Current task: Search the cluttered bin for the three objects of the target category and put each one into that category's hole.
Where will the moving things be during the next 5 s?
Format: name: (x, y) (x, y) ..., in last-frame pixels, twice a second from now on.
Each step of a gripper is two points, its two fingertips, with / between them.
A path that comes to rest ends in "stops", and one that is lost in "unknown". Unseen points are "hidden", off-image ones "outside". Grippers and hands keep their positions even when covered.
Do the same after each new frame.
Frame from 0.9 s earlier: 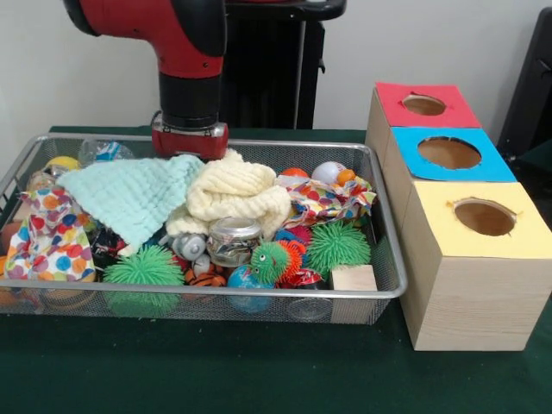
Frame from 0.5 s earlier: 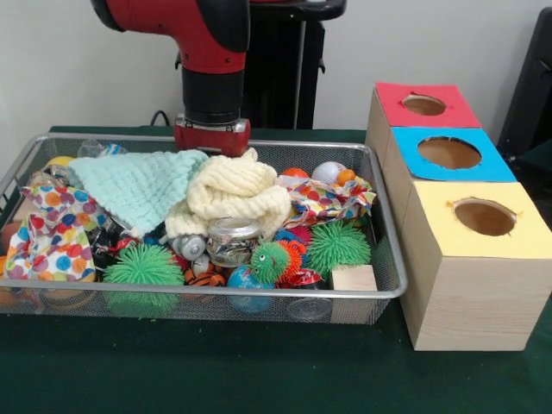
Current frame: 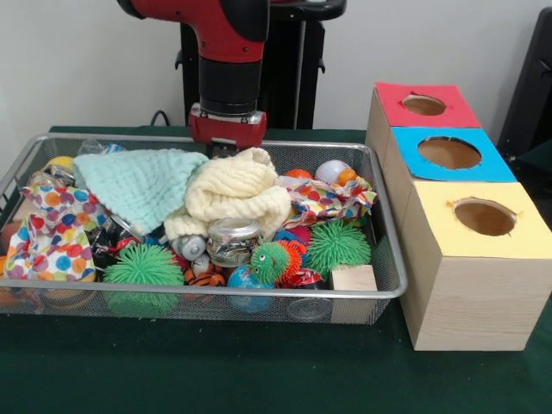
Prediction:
gripper: (236, 191)/(209, 187) (256, 182)/(229, 178) (276, 167)/(249, 163) (279, 158)/(252, 154) (246, 148)/(220, 142) (181, 146)/(155, 139) (140, 157)/(115, 149) (142, 168)/(116, 161) (143, 172)/(117, 165) (134, 160)/(108, 153) (120, 150)/(93, 143)

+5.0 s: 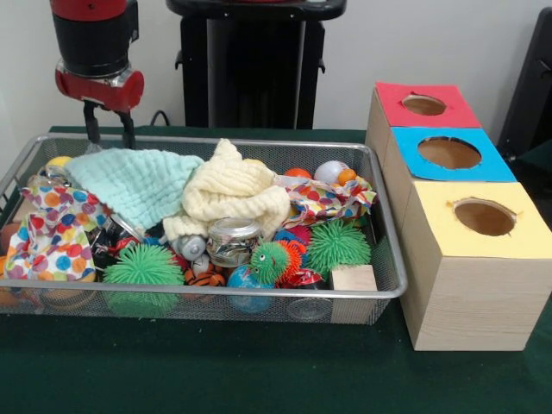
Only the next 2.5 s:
mint green cloth: (136, 182) (136, 184) (153, 195) (156, 197) (170, 193) (188, 185)
cream knitted cloth: (228, 193) (229, 193) (230, 193) (232, 193) (237, 194) (244, 195)
crumpled polka-dot paper: (67, 205) (67, 205) (74, 198) (76, 197) (81, 197) (86, 197)
gripper: (119, 150)/(93, 143) (129, 171)/(104, 166) (159, 190)/(134, 187) (169, 201)/(160, 200) (176, 200)/(176, 200) (239, 170)/(239, 170)

